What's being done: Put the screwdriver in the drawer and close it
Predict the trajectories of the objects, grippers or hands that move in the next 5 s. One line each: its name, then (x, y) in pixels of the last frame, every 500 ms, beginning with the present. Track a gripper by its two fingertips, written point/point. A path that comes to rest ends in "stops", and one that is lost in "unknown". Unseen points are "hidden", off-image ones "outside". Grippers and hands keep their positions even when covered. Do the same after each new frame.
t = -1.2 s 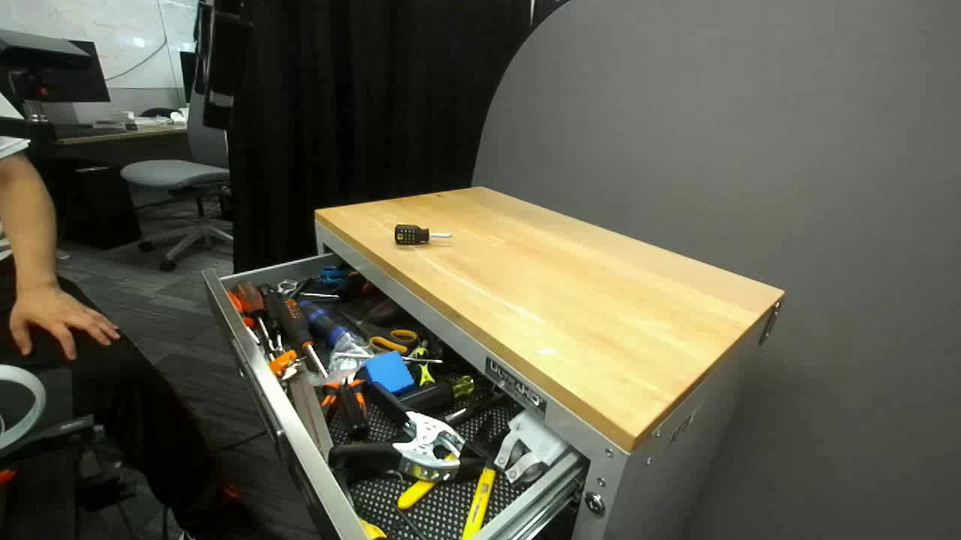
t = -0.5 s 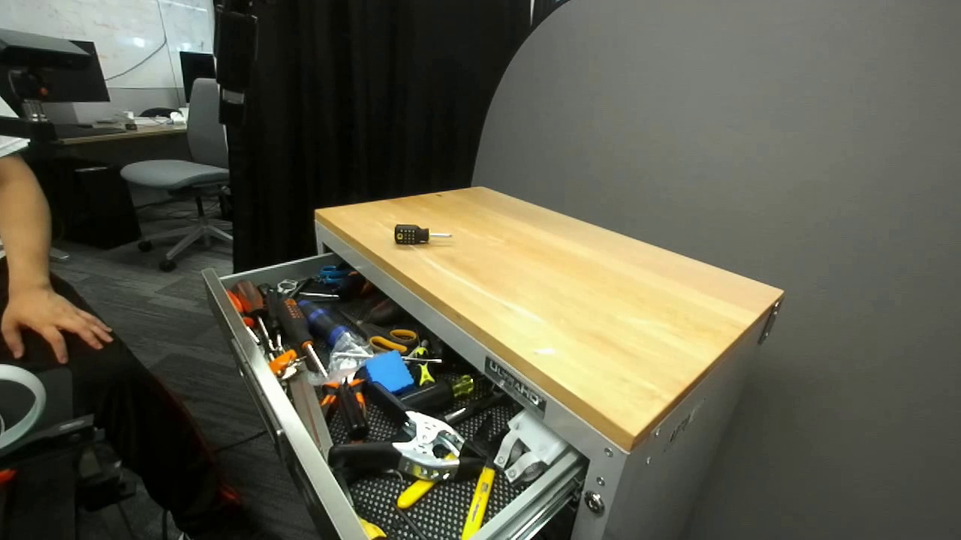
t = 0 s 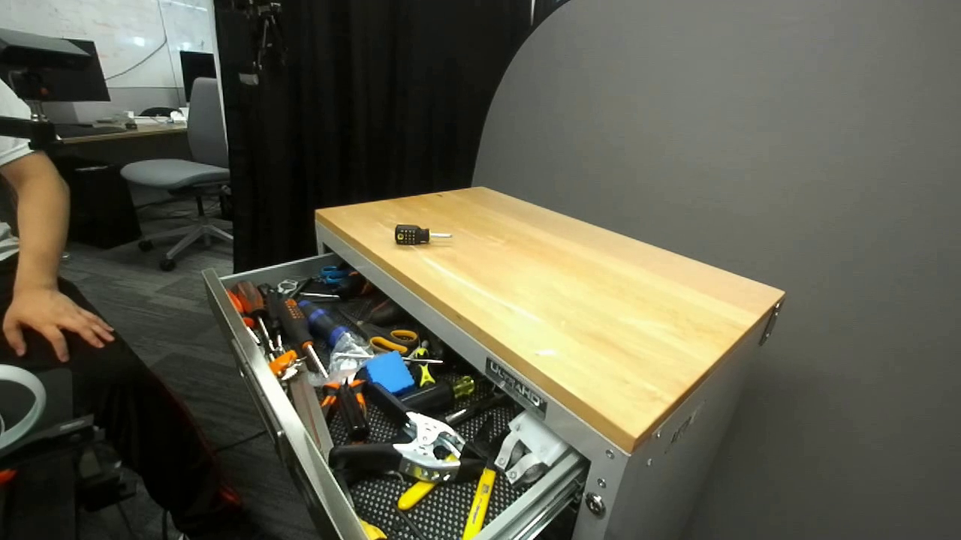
stubby black screwdriver: (419, 235) (419, 235) (419, 235) (419, 235) (419, 235) (419, 235) (402, 237) (383, 238) (359, 243) (337, 270) (380, 337)
gripper: (261, 104)/(280, 89) (310, 121)/(328, 112) (371, 161)/(381, 149) (409, 184)/(417, 173) (423, 218)/(432, 206) (436, 238)/(443, 228) (427, 244)/(430, 241) (411, 245)/(412, 242) (375, 251)/(376, 247) (341, 275)/(345, 267) (308, 298)/(323, 278)

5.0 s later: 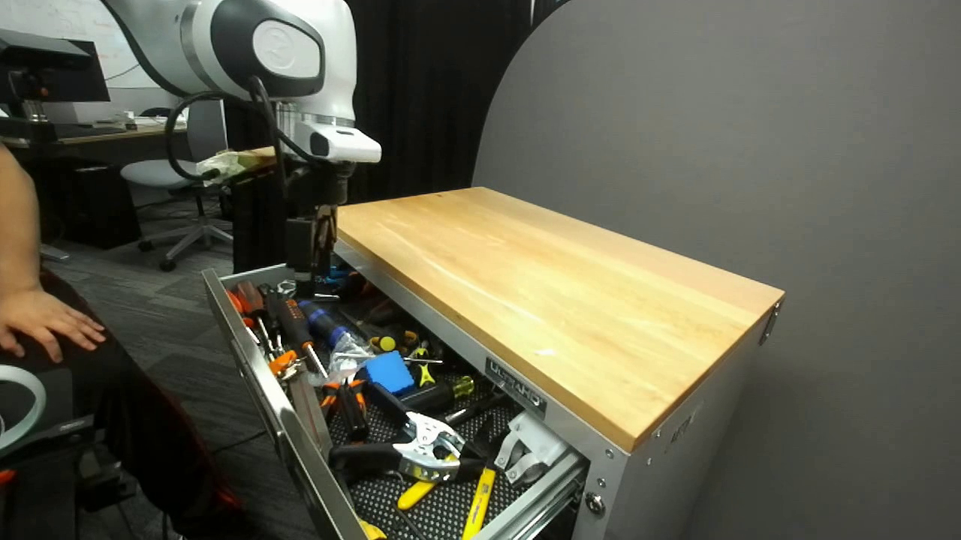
wide metal tool drawer: (383, 402) (383, 402) (383, 402) (383, 402) (386, 401) (399, 399) (423, 393) (440, 385) stops
gripper: (308, 298)/(323, 278) (270, 323)/(285, 295) (234, 368)/(257, 331) (217, 399)/(242, 368) (219, 406)/(225, 399) (258, 398)/(261, 395) (321, 368)/(323, 367) (369, 336)/(370, 335) (389, 306)/(390, 305) (360, 258)/(363, 252) (307, 181)/(305, 167)

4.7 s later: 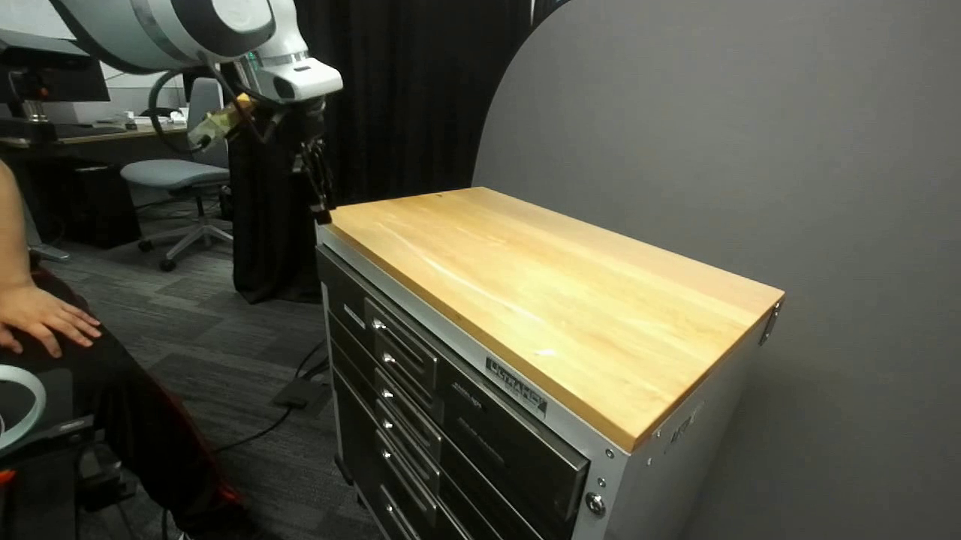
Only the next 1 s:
gripper: (327, 222)/(331, 209) (321, 148)/(307, 137) (389, 115)/(357, 112)

